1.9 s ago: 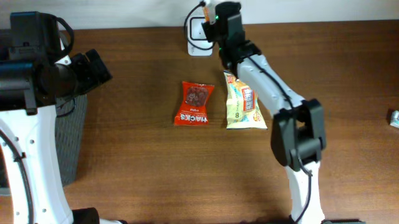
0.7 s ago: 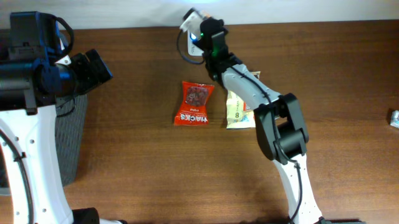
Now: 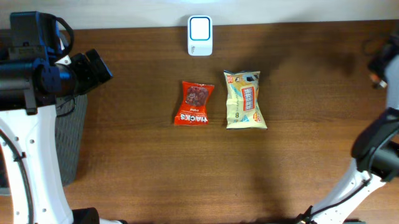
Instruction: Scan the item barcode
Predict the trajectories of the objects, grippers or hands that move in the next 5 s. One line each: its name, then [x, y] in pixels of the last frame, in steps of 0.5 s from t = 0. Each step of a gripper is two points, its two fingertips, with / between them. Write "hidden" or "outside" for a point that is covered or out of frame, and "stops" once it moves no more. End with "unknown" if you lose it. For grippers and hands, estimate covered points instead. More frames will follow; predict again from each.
small orange box: [376, 78] [393, 103] stops
red Hacks candy bag: [194, 103] [194, 103] [194, 103] [194, 103] [194, 103] [198, 106] [200, 105] [195, 95] [190, 77] [195, 68] [194, 78]
robot's right gripper: [392, 76]/[392, 77] outside [352, 38]/[365, 54] [214, 83]/[230, 80] [189, 104]/[206, 102] [199, 102]/[216, 97] [192, 107]/[209, 99] [203, 105]/[203, 105] [190, 72]/[190, 72] [193, 69]/[193, 69] [195, 81]/[195, 81]

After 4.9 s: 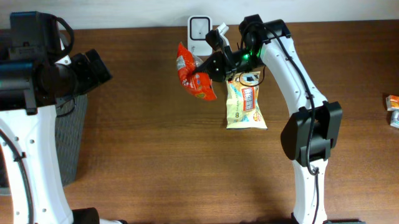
red Hacks candy bag: [195, 73] [191, 94] [187, 101] [191, 69] [201, 25] [201, 24] [273, 34] [375, 72] [380, 102] [376, 106] [375, 106]
robot's right gripper: [194, 75]/[194, 75] [192, 102]/[192, 102] [191, 107]/[191, 106] [189, 73]/[189, 73] [211, 15]/[211, 15] [205, 30]/[206, 30] [263, 9]/[263, 9] [395, 71]/[395, 71] [394, 78]/outside [286, 71]/[306, 78] [225, 129]/[247, 112]

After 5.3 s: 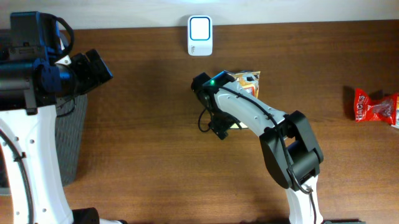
pale yellow packet: [244, 100] [246, 96] [255, 93] [258, 95] [258, 96] [256, 99] [262, 91] [246, 99] [240, 102] stops
robot's left gripper: [70, 93]/[105, 71] [70, 93]/[105, 71] [70, 93]/[105, 71] [70, 93]/[105, 71] [70, 93]/[105, 71] [70, 93]/[105, 71] [70, 93]/[105, 71] [70, 93]/[105, 71] [70, 93]/[105, 71] [91, 91]/[122, 70] [149, 100]/[181, 91]
robot's right gripper: [228, 133]/[248, 114] [229, 120]/[241, 110] [243, 114]/[243, 114] [233, 84]/[259, 77] [261, 87]/[279, 88] [266, 103]/[266, 103] [275, 82]/[275, 82] [226, 102]/[226, 102] [277, 69]/[310, 73] [332, 73]/[362, 89] [335, 73]/[364, 90]

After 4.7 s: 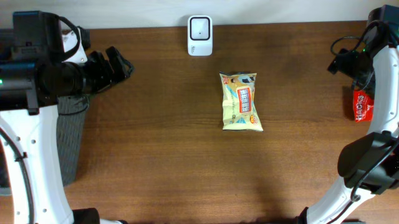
pale yellow packet: [240, 102] [240, 102] [240, 102] [240, 102] [247, 98] [239, 99] [186, 86] [165, 97] [174, 107] [191, 121] [192, 124]
robot's left gripper: [102, 88]/[133, 68] [190, 113]/[220, 111] [219, 139]/[246, 131] [223, 130]/[247, 124] [235, 121]/[246, 118] [228, 121]/[228, 121] [172, 95]/[172, 95] [146, 102]/[146, 102] [186, 130]/[189, 131] [192, 110]/[194, 110] [195, 106]/[195, 106]

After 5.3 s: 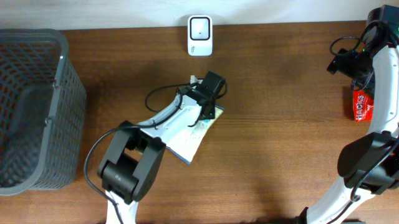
robot's left gripper: [199, 112]/[199, 112] [198, 127]/[198, 127] [175, 133]/[175, 133] [203, 100]/[203, 100] [206, 117]/[206, 117] [219, 123]/[219, 123] [131, 88]/[165, 82] [86, 104]/[119, 87] [78, 124]/[110, 103] stops
robot's right gripper: [334, 73]/[364, 90] [334, 73]/[364, 90] [334, 73]/[364, 90] [334, 73]/[364, 90] [334, 73]/[364, 90] [334, 73]/[364, 90] [334, 73]/[364, 90] [316, 63]/[341, 82] [248, 90]/[273, 97] [218, 117]/[239, 122] [218, 118]/[218, 118]

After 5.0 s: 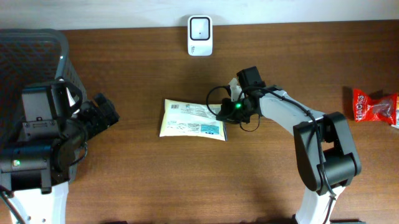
pale yellow packet: [194, 119] [251, 91] [253, 89] [206, 109] [228, 106] [242, 105] [226, 111] [227, 110] [228, 104] [211, 52] [194, 32]
robot's right gripper: [218, 118]/[218, 118] [252, 74]/[252, 74] [246, 78]/[246, 78] [228, 90]/[228, 90] [277, 80]/[277, 80] [205, 92]/[213, 92] [218, 85]/[245, 96] [215, 100]/[231, 115] [226, 106]/[226, 106] [215, 53]/[215, 53] [196, 34]/[196, 34]

